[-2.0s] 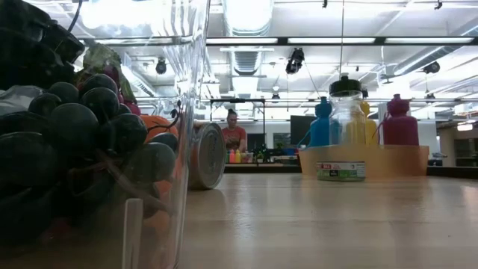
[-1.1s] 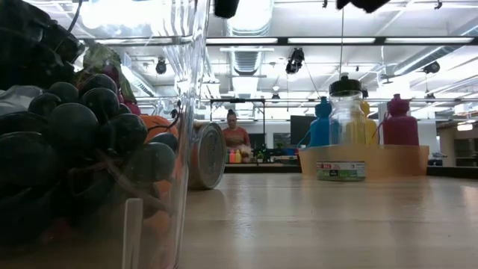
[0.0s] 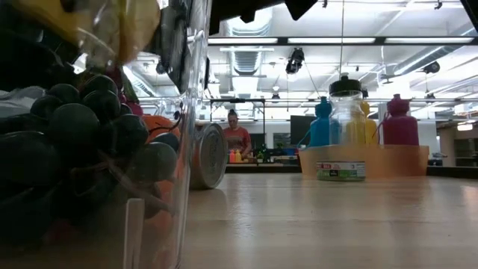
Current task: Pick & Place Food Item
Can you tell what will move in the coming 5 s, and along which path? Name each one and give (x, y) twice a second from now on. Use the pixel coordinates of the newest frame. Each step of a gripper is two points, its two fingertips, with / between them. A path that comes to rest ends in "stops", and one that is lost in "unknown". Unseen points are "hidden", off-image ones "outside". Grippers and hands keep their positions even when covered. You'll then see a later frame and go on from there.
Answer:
yellow banana: (90, 19) (83, 42) (86, 80) (102, 116) (105, 120) stops
clear plastic container: (97, 134) (103, 134) (108, 134) stops
dark grape bunch: (79, 158) (84, 161) (87, 164) (83, 166) stops
robot's right gripper: (72, 6)/(84, 33) (77, 16)/(89, 41) outside/(90, 37) outside/(91, 10) outside outside (190, 37)/(208, 63) (196, 46)/(215, 70) (208, 11)/(224, 35) outside outside/(350, 12)

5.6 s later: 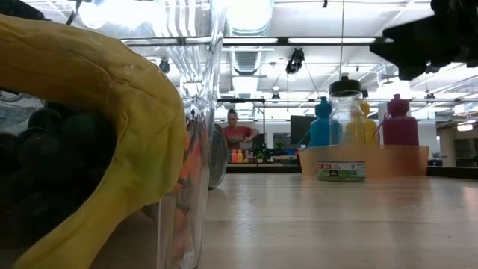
robot's left gripper: (120, 97)/(95, 81) (120, 97)/(95, 81) (120, 97)/(95, 81) (120, 97)/(95, 81) (120, 97)/(95, 81) (119, 86)/(97, 62) (125, 48)/(114, 22) (89, 34)/(102, 7) outside outside outside
robot's right gripper: (381, 34)/(370, 47) (396, 46)/(383, 57) stops

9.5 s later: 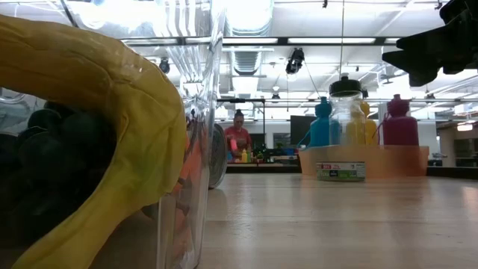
yellow banana: (105, 120) (105, 120) (105, 120) (105, 120) (106, 120) (115, 124) (123, 127) stops
round orange fruit: hidden hidden hidden hidden hidden hidden hidden hidden hidden (87, 2) (118, 10)

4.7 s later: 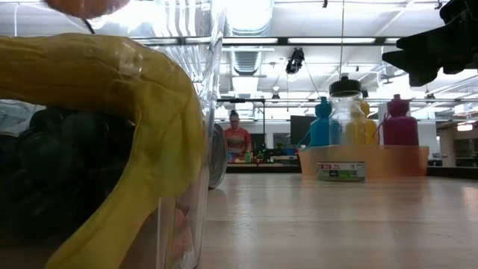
yellow banana: (123, 127) (123, 127) (101, 129) (81, 129) stops
clear plastic container: (108, 134) (108, 134) (98, 134) (88, 134) stops
dark grape bunch: (82, 166) (82, 166) (62, 167) (44, 168) stops
round orange fruit: (87, 2) (139, 15) (139, 48) (124, 77) (123, 84) stops
robot's left gripper: outside (158, 3)/outside (137, 55)/(175, 29) (111, 72)/(178, 31) (126, 41)/outside (160, 44)/(198, 11) (178, 55)/(208, 33) (174, 86)/(213, 67) (181, 110)/(221, 96) (188, 139)/(228, 130) (188, 146)/(223, 139)

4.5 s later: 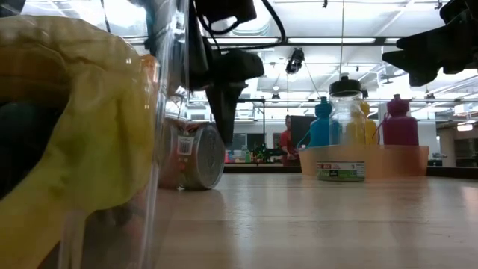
red-labelled tin can: (187, 155) (189, 151) (190, 147) (191, 143) (181, 87) hidden hidden hidden hidden hidden hidden
robot's left gripper: (188, 139)/(228, 130) (188, 146)/(223, 139) (196, 144)/(213, 141) (199, 137)/(215, 134) (184, 74)/(198, 71) (127, 53)/(142, 52) (66, 79)/(85, 79) (38, 118)/(59, 119) (31, 123)/(62, 123) (36, 122)/(69, 121) (35, 112)/(74, 110)

